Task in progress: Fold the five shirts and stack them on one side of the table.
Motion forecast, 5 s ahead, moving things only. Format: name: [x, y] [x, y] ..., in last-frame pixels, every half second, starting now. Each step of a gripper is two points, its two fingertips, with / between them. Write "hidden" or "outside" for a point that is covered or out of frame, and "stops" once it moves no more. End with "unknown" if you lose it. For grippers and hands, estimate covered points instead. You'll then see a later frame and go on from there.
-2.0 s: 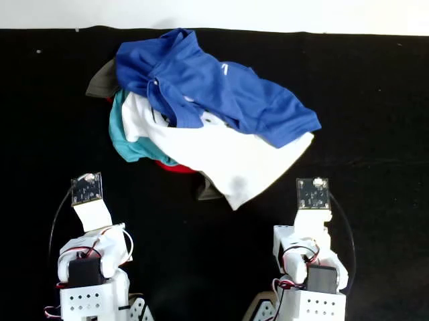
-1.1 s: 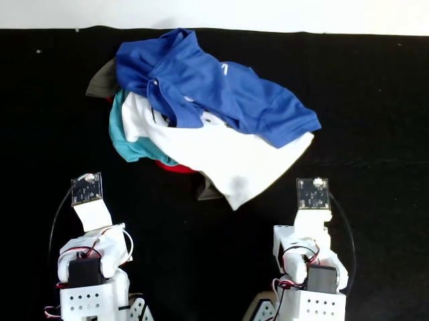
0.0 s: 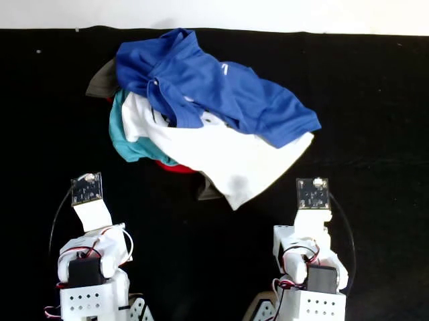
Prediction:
blue polo shirt: [213, 90] [213, 90] [213, 90] [213, 90] [213, 90] [213, 91] [186, 96] [112, 119] [31, 177] [30, 181] [30, 183]
white shirt: [216, 138] [216, 138] [216, 138] [216, 138] [216, 138] [215, 138] [183, 137] [99, 150] [10, 212] [12, 220] [13, 225]
dark gray shirt: [168, 119] [168, 119] [168, 119] [168, 119] [168, 119] [168, 119] [158, 117] [119, 117] [40, 139] stops
left gripper: [103, 245]/[109, 245] [102, 243]/[110, 241] [103, 230]/[121, 222] [114, 214]/[158, 194] [130, 163]/[178, 145] [149, 142]/[181, 127] [127, 129]/[143, 119] [59, 118]/[66, 114] outside outside [141, 161]/[179, 146]
right gripper: [302, 246]/[294, 246] [302, 246]/[294, 246] [302, 246]/[294, 246] [302, 246]/[294, 246] [302, 246]/[294, 246] [302, 246]/[294, 246] [303, 241]/[296, 241] [308, 228]/[301, 228] [319, 213]/[312, 214] [330, 188]/[323, 190] [340, 174]/[332, 176]

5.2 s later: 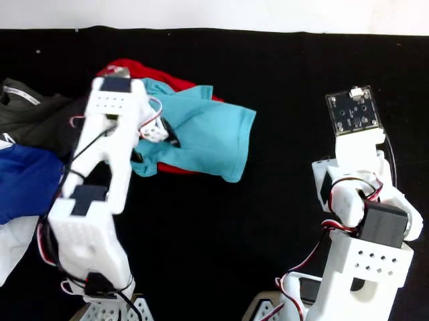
turquoise shirt: [174, 129] [156, 130] [69, 144] [19, 159] [20, 170] [21, 182] stops
red shirt: [172, 118] [172, 118] [172, 118] [172, 118] [172, 118] [172, 118] [172, 118] [172, 118] [167, 117] [138, 130] [109, 163]
left gripper: [141, 161]/[179, 146] [118, 138]/[135, 132] outside outside outside [151, 124]/[185, 103] [193, 124]/[224, 111] [215, 130]/[226, 124] [188, 117]/[194, 114] [108, 141]/[115, 138] [40, 185]/[47, 182]
right gripper: [343, 168]/[335, 170] [343, 168]/[335, 170] [329, 165]/[321, 168] [319, 156]/[311, 159] [318, 144]/[310, 146] [317, 132]/[309, 134] [319, 133]/[311, 135] [320, 135]/[312, 137] [320, 135]/[312, 137] [292, 132]/[284, 135] [234, 134]/[227, 138]

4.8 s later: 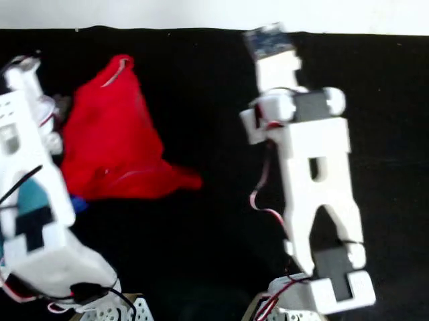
red shirt: [117, 140] [103, 176] [105, 179] [143, 153] [210, 110] [218, 148] [201, 167] [197, 168] [195, 169] [191, 165] [218, 141]
left gripper: [54, 162]/[61, 159] [31, 200]/[38, 197] [38, 201]/[44, 198] [76, 168]/[83, 165] [126, 117]/[134, 115] [137, 148]/[145, 146] [111, 191]/[119, 189] [108, 200]/[115, 198] [107, 204]/[114, 202] [96, 183]/[103, 181] [85, 138]/[93, 136]
right gripper: [271, 130]/[263, 133] [183, 153]/[172, 163] [137, 177]/[126, 189] [186, 143]/[180, 148] [275, 95]/[266, 97] [288, 149]/[274, 152] [277, 179]/[260, 185] [211, 144]/[194, 153] [186, 134]/[175, 141] [212, 118]/[205, 121] [257, 72]/[250, 75]

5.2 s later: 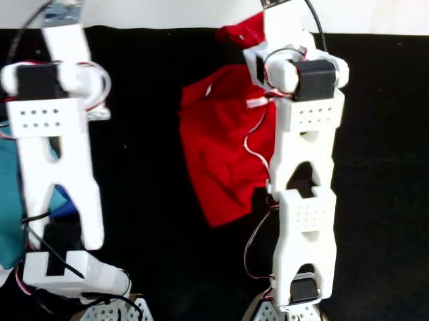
red shirt: [238, 127] [252, 135] [263, 172] [268, 193] [269, 197] [269, 197] [268, 194] [258, 179] [233, 174] [217, 174] [216, 174]
left gripper: [83, 118]/[91, 116] [134, 144]/[142, 142] [153, 160]/[168, 159] [190, 165]/[214, 166] [223, 164]/[242, 165] [246, 165]/[254, 165] [243, 151]/[250, 152] [183, 107]/[191, 106] [127, 133]/[134, 131] [111, 143]/[118, 141] [112, 144]/[119, 142]
right gripper: [276, 50]/[268, 53] [304, 38]/[296, 40] [321, 131]/[312, 132] [340, 188]/[332, 188] [346, 201]/[338, 199] [346, 202]/[338, 201] [347, 195]/[339, 194] [344, 162]/[336, 161] [317, 151]/[308, 152] [286, 147]/[266, 150] [272, 148]/[261, 149]

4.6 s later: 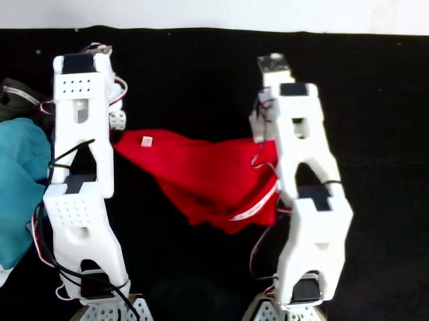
red shirt: [214, 174] [217, 174] [225, 145] [233, 91] [248, 82] [247, 110] [257, 159] [242, 138] [236, 147] [239, 167] [244, 179]
left gripper: [109, 144]/[117, 142] [113, 144]/[120, 142] [124, 106]/[131, 104] [111, 45]/[119, 43] [79, 32]/[87, 31] [63, 44]/[75, 44] [56, 109]/[69, 107] [105, 87]/[113, 86] [128, 93]/[136, 92] [134, 123]/[141, 122] [138, 163]/[146, 162]
right gripper: [280, 146]/[257, 150] [270, 148]/[262, 149] [302, 85]/[294, 86] [345, 9]/[337, 9] [395, 5]/[385, 6] [425, 19]/[415, 20] [426, 73]/[417, 75] [370, 19]/[361, 19] [331, 63]/[323, 63] [326, 110]/[319, 110] [328, 151]/[320, 151]

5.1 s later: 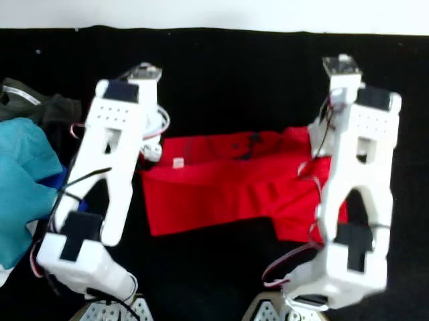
red shirt: [245, 181] [245, 181] [243, 182] [242, 180] [246, 166] stops
left gripper: [139, 171]/[147, 170] [134, 191]/[159, 194] [129, 156]/[153, 156] [147, 161]/[156, 159] [151, 157]/[159, 155] [148, 172]/[159, 172] [151, 199]/[162, 200] [161, 215]/[170, 216] [166, 215]/[174, 216] stops
right gripper: [328, 159]/[320, 159] [330, 205]/[312, 205] [328, 170]/[306, 170] [318, 159]/[309, 159] [318, 130]/[310, 131] [331, 119]/[317, 119] [341, 117]/[322, 116] [330, 151]/[311, 151] [316, 177]/[302, 179] [315, 180]/[306, 182] [326, 175]/[317, 176]

